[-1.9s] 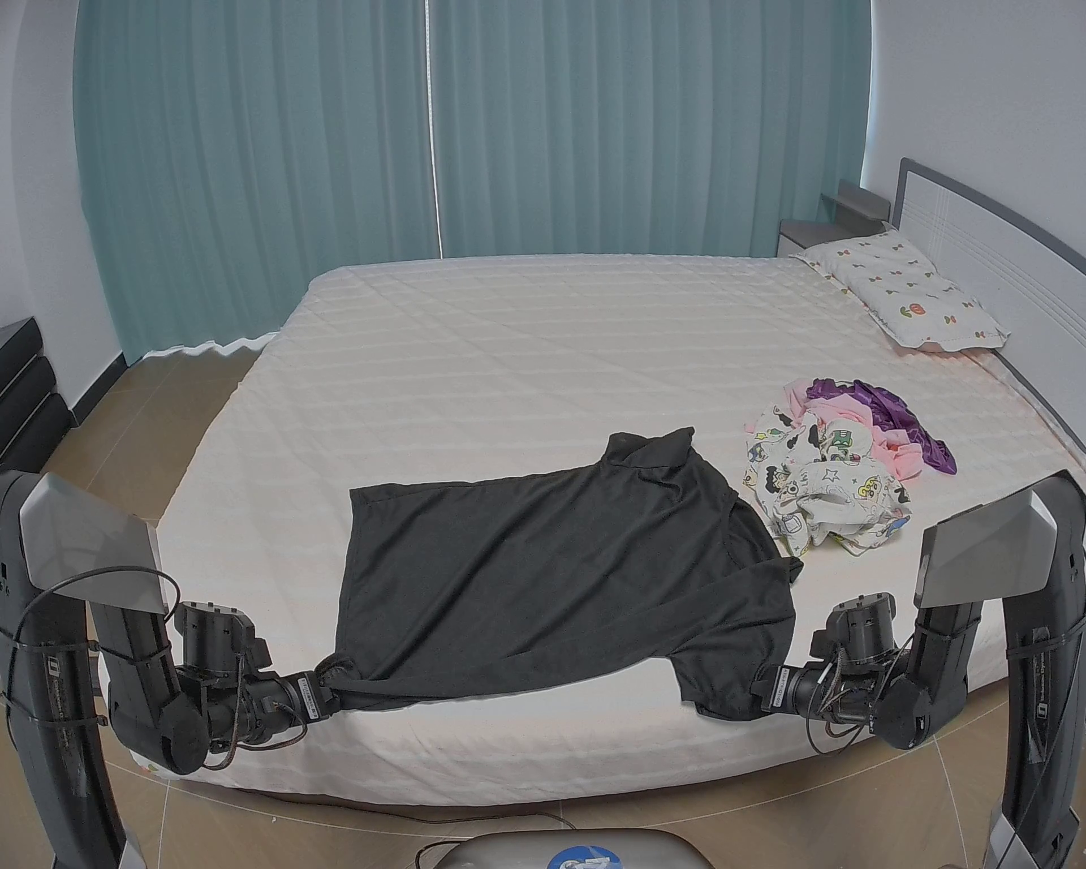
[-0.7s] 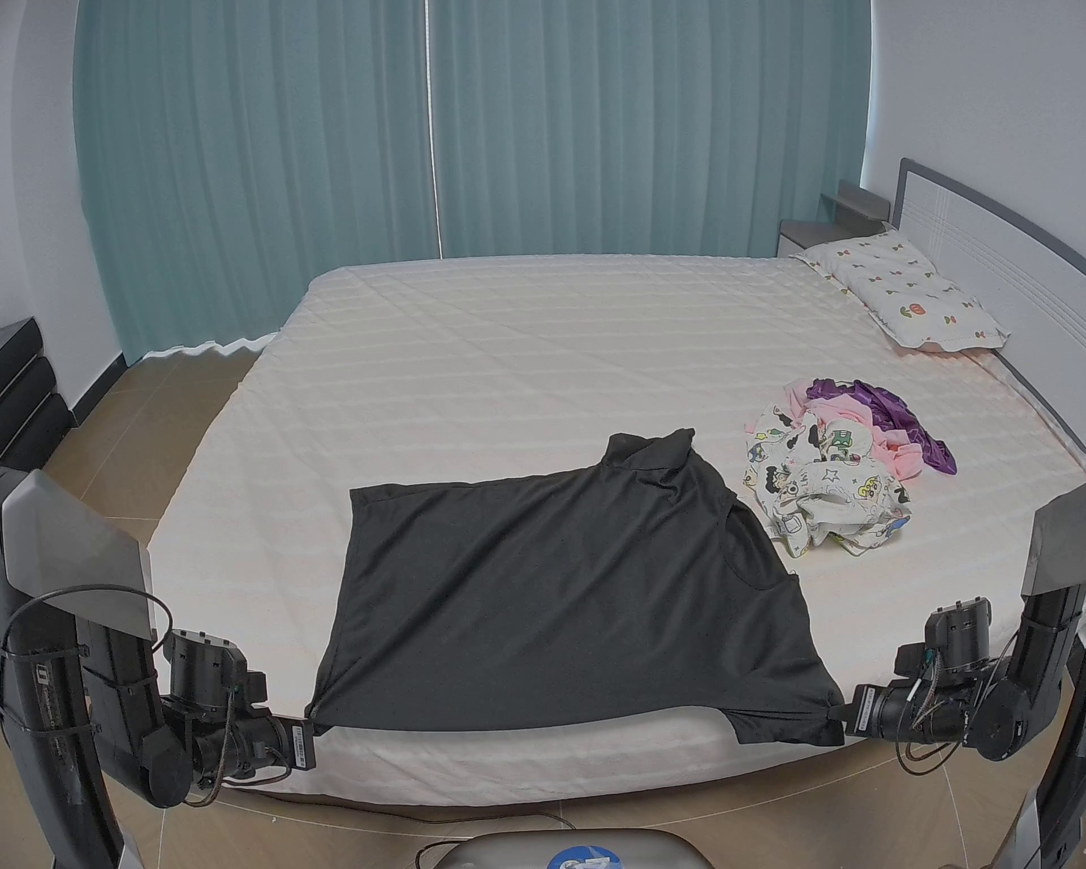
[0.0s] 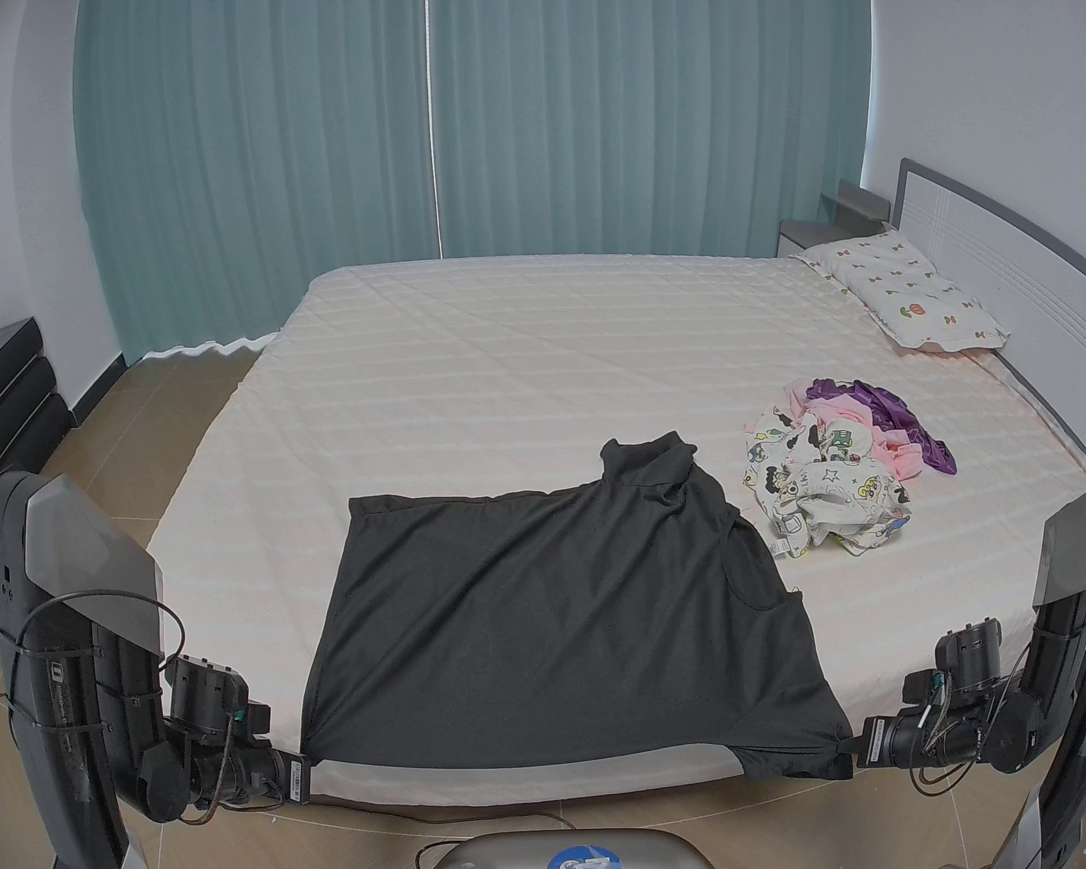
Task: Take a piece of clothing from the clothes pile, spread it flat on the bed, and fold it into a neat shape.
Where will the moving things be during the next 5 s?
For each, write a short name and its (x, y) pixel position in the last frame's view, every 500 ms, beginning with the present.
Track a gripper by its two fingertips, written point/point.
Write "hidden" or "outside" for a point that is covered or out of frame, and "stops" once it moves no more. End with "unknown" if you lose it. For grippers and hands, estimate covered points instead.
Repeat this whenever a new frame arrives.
black T-shirt: (580, 623) (580, 606) (580, 601) (580, 605) (577, 621) (577, 614) (577, 600) (577, 592) stops
robot's left gripper: (299, 759)/(304, 761) (295, 722)/(299, 723) (298, 716)/(302, 716) (291, 716)/(296, 716) (281, 754)/(285, 754) (286, 767)/(290, 768) (291, 677)/(296, 676) (302, 637)/(306, 636) (319, 620)/(323, 619) (334, 618)/(337, 617) (320, 625)/(375, 601)
robot's right gripper: (845, 745)/(848, 745) (863, 701)/(866, 702) (867, 663)/(869, 663) (862, 691)/(864, 691) (860, 720)/(863, 720) (860, 712)/(863, 712) (859, 624)/(862, 625) (844, 585)/(846, 586) (818, 567)/(821, 568) (791, 563)/(794, 563) (762, 563)/(806, 583)

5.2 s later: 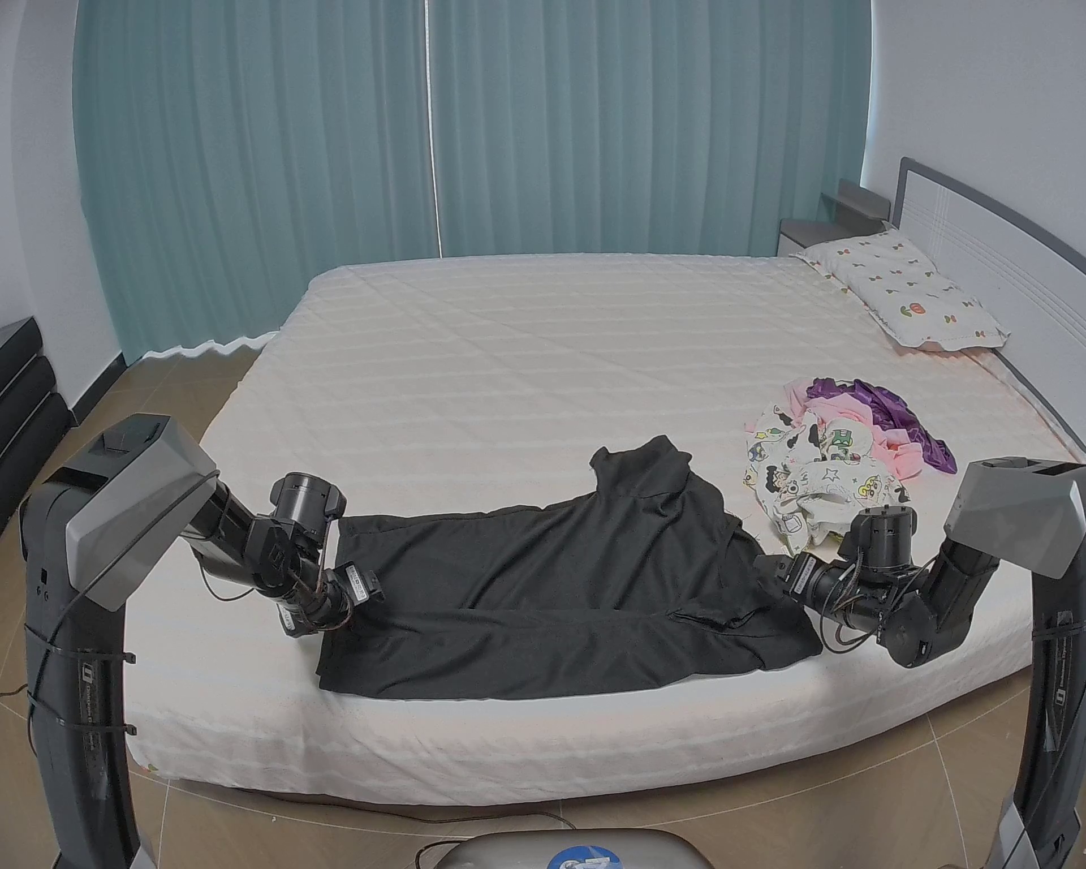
black T-shirt: (574, 591) (574, 591) (574, 604) (574, 618) (574, 631) stops
robot's left gripper: (318, 627)/(381, 598) (305, 643)/(360, 595) (298, 648)/(343, 589) (293, 649)/(337, 590) (290, 649)/(334, 591) stops
robot's right gripper: (764, 551)/(811, 583) (793, 542)/(829, 593) (751, 579)/(790, 632) (730, 608)/(774, 657) (729, 615)/(775, 664) (728, 601)/(772, 649) (757, 629)/(759, 632) (761, 635)/(764, 638) (758, 659)/(761, 662) (742, 675)/(791, 701) (756, 630)/(814, 665)

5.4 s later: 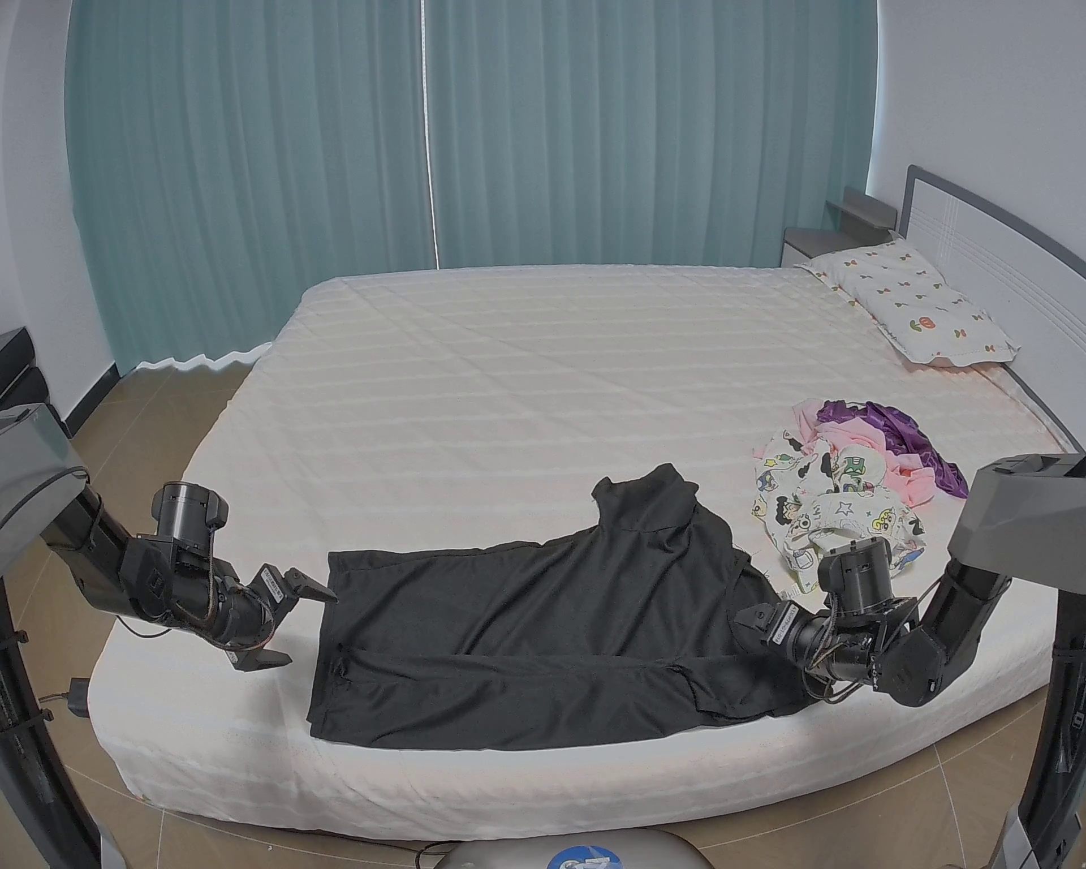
robot's left gripper: (291, 657)/(334, 599) (291, 658)/(335, 601) (291, 661)/(335, 604) (289, 659)/(332, 601) (305, 642)/(356, 596) (318, 658)/(381, 626) (339, 652)/(355, 645) (328, 654)/(332, 652) (309, 649)/(313, 647) stops
robot's right gripper: (740, 612)/(795, 649) (776, 638)/(780, 641) (790, 640)/(793, 642) (802, 638)/(804, 640) (786, 633)/(788, 635) (780, 638)/(782, 640) (776, 643)/(779, 645) (777, 641)/(780, 643) (791, 616)/(793, 618) (811, 600)/(813, 603) (808, 604)/(811, 607)

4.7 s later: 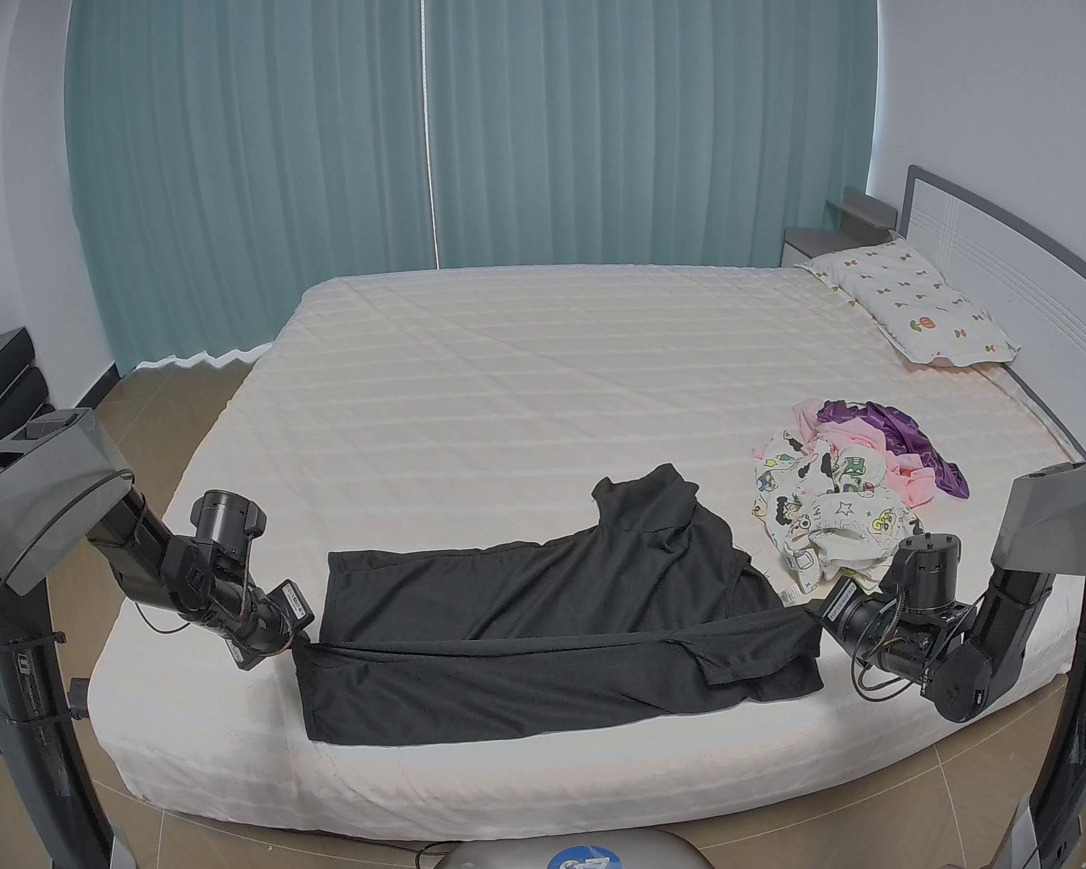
black T-shirt: (570, 626) (570, 626) (570, 626) (570, 626) (570, 626) (569, 612) (568, 589) stops
robot's left gripper: (306, 643)/(309, 640) (307, 644)/(311, 641) (310, 647)/(314, 645) (302, 658)/(331, 641) (292, 676)/(350, 640) (278, 698)/(338, 677) (294, 679)/(356, 656) (316, 696)/(360, 685) (322, 697)/(325, 696) (313, 703)/(364, 683) (319, 693)/(380, 667)
robot's right gripper: (813, 601)/(815, 603) (804, 605)/(806, 607) (791, 622)/(794, 624) (775, 615)/(797, 634) (787, 590)/(826, 633) (796, 594)/(834, 638) (793, 596)/(831, 639) (793, 597)/(832, 640) (790, 621)/(831, 661) stops

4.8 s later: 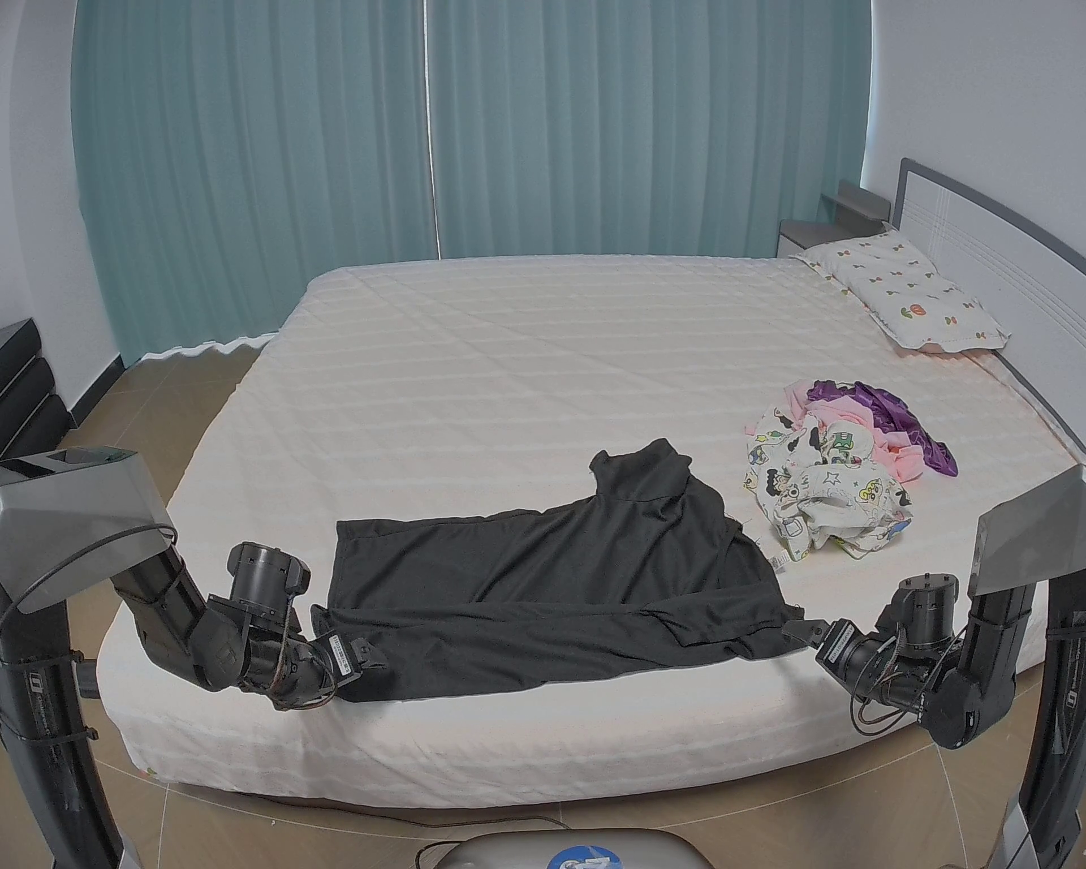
robot's left gripper: (320, 692)/(384, 662) (339, 686)/(343, 684) (327, 681)/(331, 679) (326, 680)/(329, 678) (316, 686)/(319, 684) (309, 697)/(313, 696) (282, 701)/(335, 686) (269, 628)/(329, 593) (314, 626)/(374, 593) (322, 630)/(363, 607) (339, 615)/(342, 613)
robot's right gripper: (789, 623)/(829, 663) (779, 631)/(823, 667) (764, 626)/(809, 663) (787, 635)/(793, 641) (804, 642)/(806, 644) (808, 647)/(811, 650) (790, 625)/(832, 658) (813, 591)/(853, 635) (804, 600)/(843, 643) (796, 590)/(839, 631) (763, 584)/(812, 613)

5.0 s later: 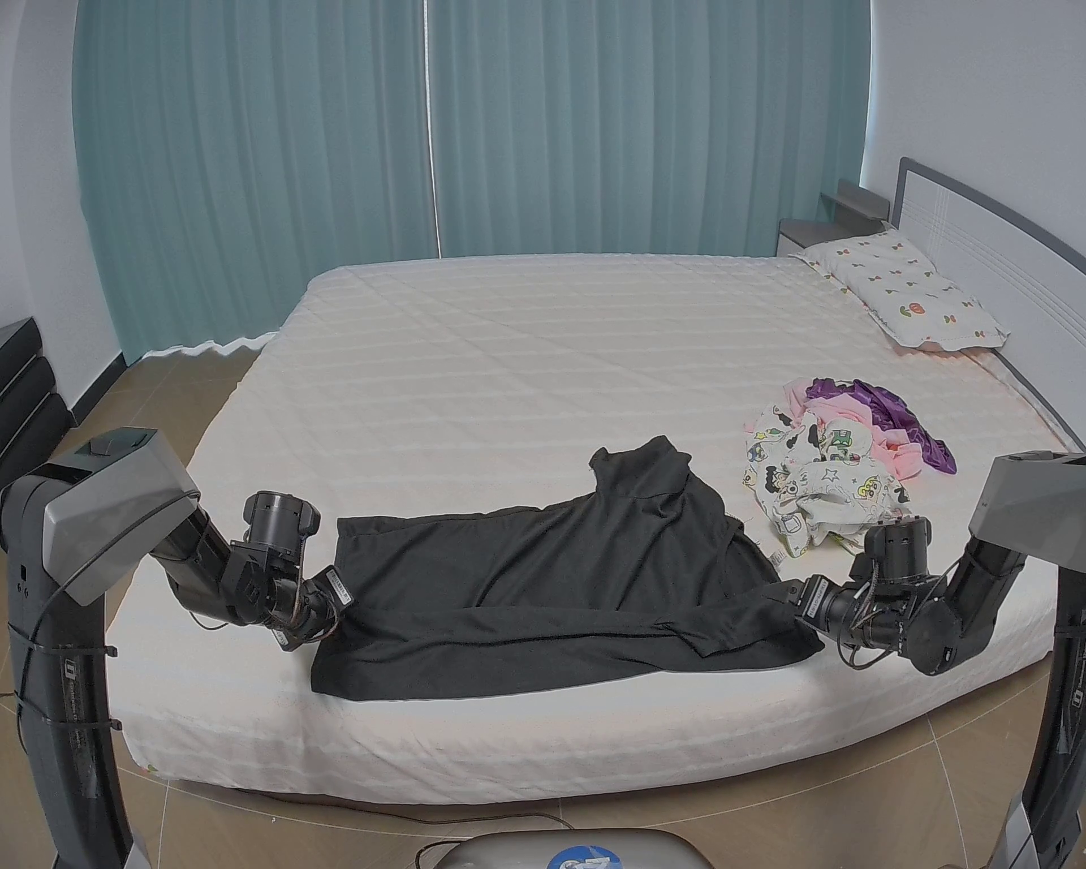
black T-shirt: (572, 589) (572, 589) (572, 589) (572, 588) (572, 587) (572, 586) (573, 586) (568, 587) (555, 597) (555, 626) (557, 631)
robot's left gripper: (339, 615)/(342, 613) (335, 619)/(338, 617) (325, 615)/(328, 612) (317, 597)/(320, 594) (320, 601)/(322, 598) (299, 623)/(348, 580) (298, 625)/(347, 579) (306, 625)/(356, 579) (304, 615)/(351, 566) (302, 600)/(348, 550) (297, 556)/(346, 514)
robot's right gripper: (763, 584)/(812, 613) (741, 584)/(792, 604) (770, 583)/(773, 585) (786, 550)/(788, 552) (783, 546)/(785, 548) (755, 543)/(795, 571) (779, 515)/(811, 566) (780, 530)/(810, 582) (777, 534)/(808, 586) (770, 541)/(802, 592) (761, 541)/(796, 589)

